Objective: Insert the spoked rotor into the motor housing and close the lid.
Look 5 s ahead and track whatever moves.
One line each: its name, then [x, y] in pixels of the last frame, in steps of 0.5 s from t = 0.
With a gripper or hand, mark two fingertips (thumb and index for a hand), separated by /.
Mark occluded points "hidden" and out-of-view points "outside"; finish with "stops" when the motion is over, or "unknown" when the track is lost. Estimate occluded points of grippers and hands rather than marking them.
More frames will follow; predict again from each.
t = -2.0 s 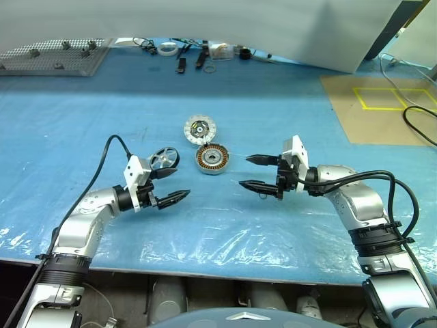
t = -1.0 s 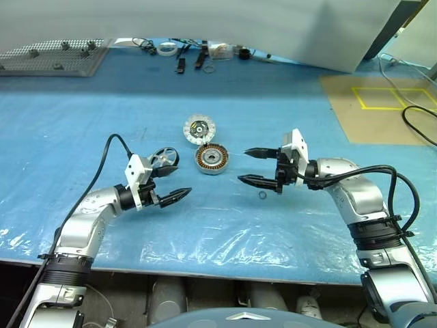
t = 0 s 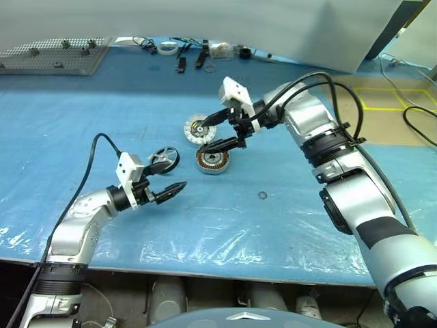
motor housing with copper coils: [212, 159] [212, 159] [211, 158] [210, 158] [209, 158] [208, 161] [207, 171] [208, 184] [210, 196] [206, 199] [203, 201]
round white lid with circuit board: [199, 129] [198, 128] [198, 128] [197, 128] [196, 128] [193, 132] [190, 142] [194, 154] [198, 165] [200, 166] [207, 164]
small dark ring: [262, 195] [261, 193] [261, 193] [260, 193] [259, 193] [259, 193] [259, 193] [256, 194] stops
left gripper: [172, 163]/[187, 182] [175, 164]/[191, 182] [175, 165]/[192, 184] [174, 171]/[191, 191] [170, 178]/[187, 198] [159, 192]/[177, 212] [155, 196]/[174, 217] [156, 200]/[175, 221] [157, 204]/[175, 226] [160, 201]/[177, 223] [162, 196]/[179, 217]
right gripper: [201, 125]/[198, 151] [206, 148]/[210, 171] [211, 154]/[211, 173] [211, 158]/[213, 178] [211, 162]/[214, 180] [212, 167]/[213, 175] [211, 175]/[212, 184] [210, 188]/[212, 198] [209, 200]/[212, 211] [203, 201]/[207, 214] [199, 200]/[203, 216]

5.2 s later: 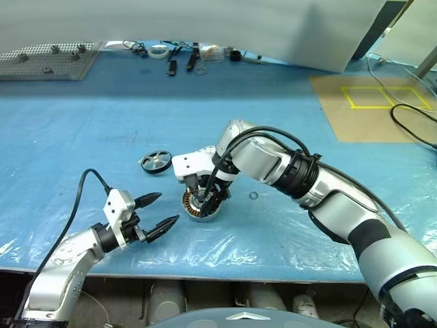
left gripper: [163, 193]/[180, 215] [166, 190]/[183, 213] [170, 186]/[186, 211] [173, 188]/[187, 213] [173, 191]/[187, 216] [172, 193]/[187, 217] [173, 196]/[187, 221] [175, 192]/[190, 218] [172, 188]/[187, 213] [168, 186]/[184, 210] [165, 187]/[182, 211]
right gripper: [197, 199]/[201, 216] [216, 163]/[213, 182] [239, 154]/[229, 173] [257, 179]/[244, 197] [260, 186]/[248, 204] [262, 187]/[251, 203] [260, 191]/[254, 199] [258, 193]/[257, 195] [258, 182]/[254, 187] [250, 166]/[242, 176] [229, 156]/[218, 169]

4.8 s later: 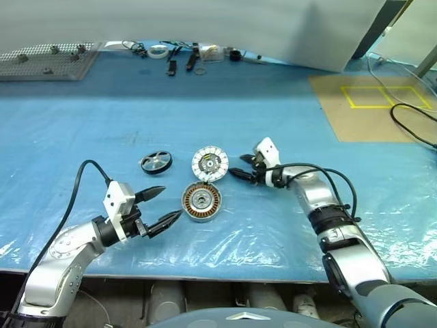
round white lid with circuit board: [211, 163] [209, 163] [211, 162] [210, 163] [212, 162] [209, 162] [206, 162] [201, 162] stops
left gripper: [166, 187]/[183, 210] [163, 188]/[182, 211] [163, 199]/[182, 222] [164, 201]/[182, 223] [165, 203]/[184, 225] [168, 208]/[188, 229] [170, 211]/[191, 233] [170, 214]/[190, 235] [171, 209]/[191, 230] [172, 195]/[192, 217] [171, 180]/[189, 202]
right gripper: [239, 157]/[228, 169] [214, 154]/[203, 168] [210, 153]/[200, 166] [212, 154]/[202, 167] [217, 153]/[207, 166] [210, 156]/[201, 168] [203, 158]/[196, 167] [200, 160]/[196, 165] [201, 161]/[199, 163] [225, 156]/[223, 158] [236, 149]/[232, 153]

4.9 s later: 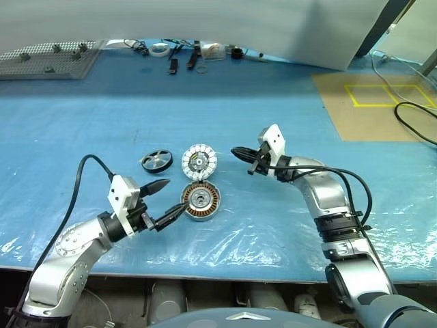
small dark ring: hidden hidden hidden [229, 182] [229, 182] [229, 182] [229, 182] [229, 182] [230, 180] [230, 177] [231, 173]
left gripper: [171, 180]/[189, 203] [171, 178]/[188, 199] [180, 178]/[198, 200] [183, 178]/[202, 200] [186, 177]/[205, 198] [171, 184]/[190, 204] [173, 184]/[193, 206] [176, 184]/[196, 207] [177, 183]/[197, 207] [178, 182]/[197, 205] [178, 180]/[198, 204]
right gripper: [232, 149]/[231, 151] [250, 149]/[239, 160] [254, 152]/[240, 169] [255, 153]/[240, 171] [251, 166]/[238, 185] [241, 172]/[229, 191] [236, 173]/[227, 188] [230, 175]/[225, 186] [229, 174]/[225, 184] [229, 171]/[226, 180] [229, 168]/[227, 177]
human hand: outside outside [192, 148]/[201, 143] [183, 135]/[191, 131] outside outside outside outside outside outside outside

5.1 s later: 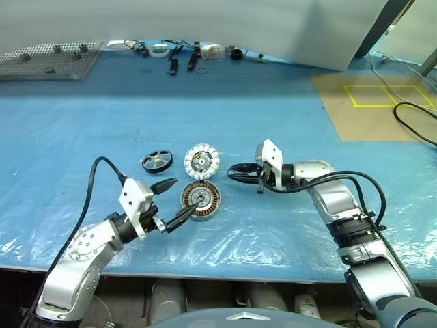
small dark ring: [231, 172] [217, 182] [202, 193] [201, 197] stops
left gripper: [178, 180]/[198, 204] [173, 188]/[194, 212] [172, 193]/[193, 217] [172, 190]/[193, 215] [172, 188]/[194, 213] [173, 188]/[195, 213] [174, 187]/[196, 213] [174, 185]/[195, 211] [174, 184]/[193, 209] [173, 182]/[191, 207] [177, 178]/[194, 202]
right gripper: [229, 167]/[227, 176] [215, 178]/[215, 187] [200, 188]/[203, 197] [199, 192]/[202, 201] [199, 193]/[202, 201] [199, 192]/[201, 201] [198, 191]/[200, 200] [200, 186]/[201, 194] [203, 178]/[204, 183] [206, 169]/[207, 172] [210, 163]/[211, 166]

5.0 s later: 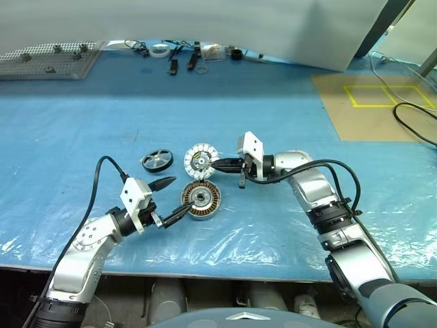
left gripper: [177, 178]/[194, 202] [175, 181]/[193, 206] [175, 182]/[193, 207] [175, 183]/[194, 208] [175, 186]/[194, 211] [175, 190]/[194, 215] [175, 192]/[195, 217] [175, 189]/[196, 214] stops
right gripper: [210, 163]/[211, 166] [209, 165]/[210, 168] [207, 170]/[207, 172] [203, 178]/[203, 180] [199, 184]/[200, 187] [195, 190]/[197, 193] [193, 194]/[195, 197] [195, 193]/[196, 196] [194, 195]/[195, 198] [193, 197]/[194, 200] [195, 200]/[197, 202]

